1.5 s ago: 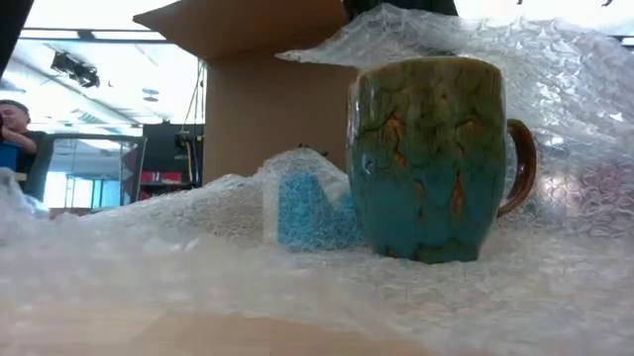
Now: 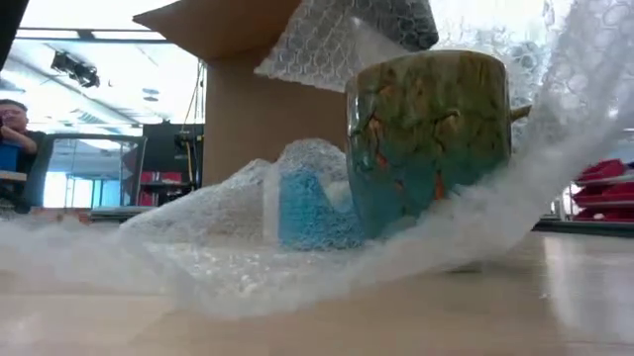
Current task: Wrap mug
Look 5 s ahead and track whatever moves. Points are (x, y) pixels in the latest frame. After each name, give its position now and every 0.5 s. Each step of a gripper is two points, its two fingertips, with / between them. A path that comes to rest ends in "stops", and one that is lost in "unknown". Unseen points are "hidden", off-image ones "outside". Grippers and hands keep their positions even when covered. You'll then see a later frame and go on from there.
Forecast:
green and teal ceramic mug: (431, 158) (430, 158) (428, 157) (428, 157) (438, 159) (444, 160) (443, 159) (440, 158) (437, 158) stops
clear bubble wrap sheet: (381, 183) (365, 187) (348, 191) (342, 189) (358, 181) (369, 177) (374, 176) (384, 173) (390, 175) stops
left gripper: (401, 61)/(421, 55) (409, 60)/(429, 54) (418, 58)/(438, 52) (430, 52)/(449, 46) (438, 40)/(456, 34) (442, 37)/(459, 32) (444, 40)/(461, 35) (445, 41)/(463, 35) (410, 64)/(430, 58) (401, 69)/(421, 63) (404, 76)/(423, 70)

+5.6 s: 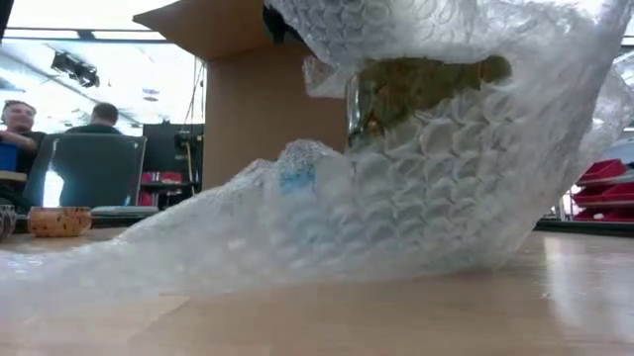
green and teal ceramic mug: (434, 158) (434, 158) (432, 158) (431, 158) (431, 157) (434, 155) (447, 146) (440, 144) (441, 143) (454, 147) (450, 148)
clear bubble wrap sheet: (391, 176) (375, 192) (371, 179) (376, 177) (377, 191) (364, 198) (371, 178) (362, 168) (349, 155) (353, 160) (357, 163)
left gripper: (404, 75)/(424, 69) (404, 75)/(424, 69) (403, 76)/(423, 70) (401, 77)/(421, 71) (400, 77)/(420, 71) (401, 75)/(421, 69) (406, 67)/(426, 61) (399, 65)/(419, 59) (393, 61)/(413, 55) (399, 62)/(419, 56) (394, 62)/(414, 57)
right gripper: outside outside outside outside outside (535, 99)/(555, 111) outside outside (438, 41)/(458, 44) (456, 54)/(477, 56) (456, 59)/(477, 61)

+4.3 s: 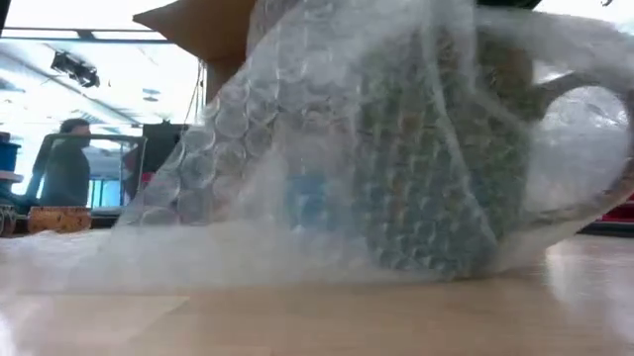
clear bubble wrap sheet: (352, 158) (356, 162) (360, 165) (364, 167) (368, 169) (371, 170) (368, 172) (368, 175) (373, 178) (374, 181) (352, 210)
left gripper: (401, 61)/(421, 55) (396, 62)/(416, 56) (390, 63)/(410, 57) outside outside outside outside (222, 67)/(269, 41) (214, 53)/(240, 43) (249, 87)/(256, 79) (252, 99)/(261, 91)
right gripper: (456, 51)/(477, 53) (456, 57)/(477, 59) (456, 62)/(477, 64) (456, 67)/(477, 69) (456, 72)/(477, 74) (456, 77)/(477, 79) (425, 60)/(448, 61) (402, 61)/(433, 60) (409, 67)/(442, 66) (420, 74)/(454, 74) (373, 77)/(448, 67)

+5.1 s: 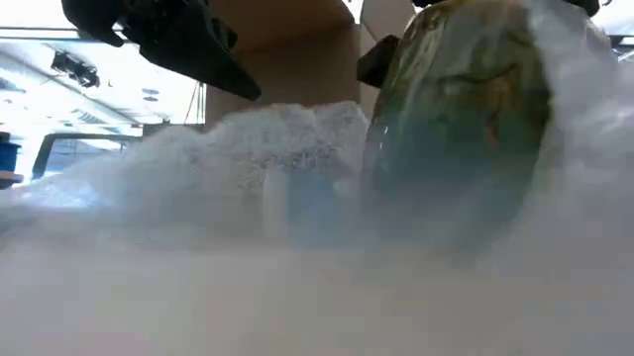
green and teal ceramic mug: (460, 134) (446, 138) (432, 141) (431, 139) (439, 133) (448, 127) (432, 129) (439, 129) (404, 125) (358, 121) (311, 117)
clear bubble wrap sheet: (347, 218) (345, 207) (343, 197) (332, 183) (314, 165) (297, 148) (302, 153) (302, 162) (282, 155) (258, 145) (233, 135)
left gripper: (252, 101)/(261, 93) (178, 175)/(201, 169) (104, 249)/(142, 245) (86, 272)/(130, 267) (105, 259)/(149, 255) (124, 247)/(168, 242) (107, 251)/(135, 257) (204, 153)/(233, 146) outside outside outside
right gripper: (361, 77)/(446, 64) (345, 84)/(427, 70) (329, 91)/(409, 77) outside outside outside outside outside outside outside outside

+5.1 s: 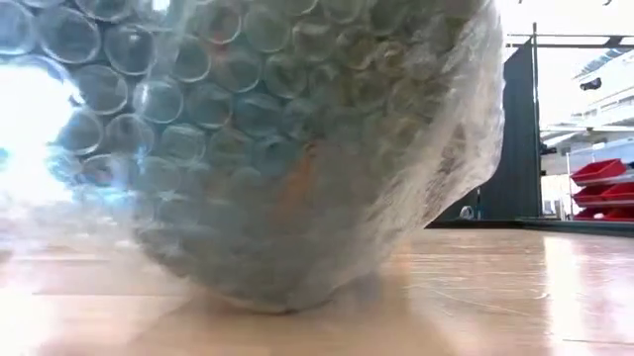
green and teal ceramic mug: (302, 117) (258, 124) (215, 132) (206, 133) (206, 133) (211, 131) (218, 129) (250, 121) stops
clear bubble wrap sheet: (228, 133) (212, 138) (196, 142) (193, 143) (193, 143) (200, 143) (208, 143) (233, 143) stops

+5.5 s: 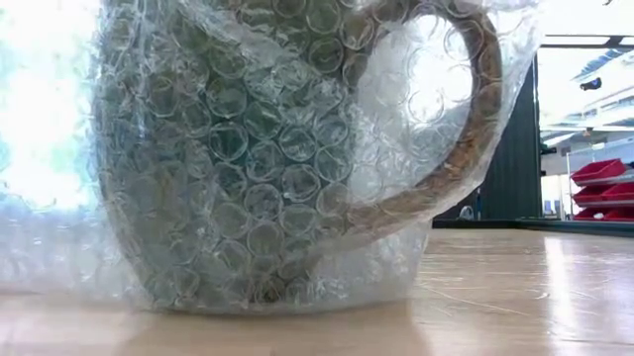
green and teal ceramic mug: (250, 121) (250, 121) (250, 121) (250, 121) (250, 121) (251, 121) (258, 123) (269, 123) (279, 124) stops
clear bubble wrap sheet: (233, 143) (233, 143) (233, 143) (233, 143) (233, 143) (234, 143) (237, 142) (241, 139) (246, 136) stops

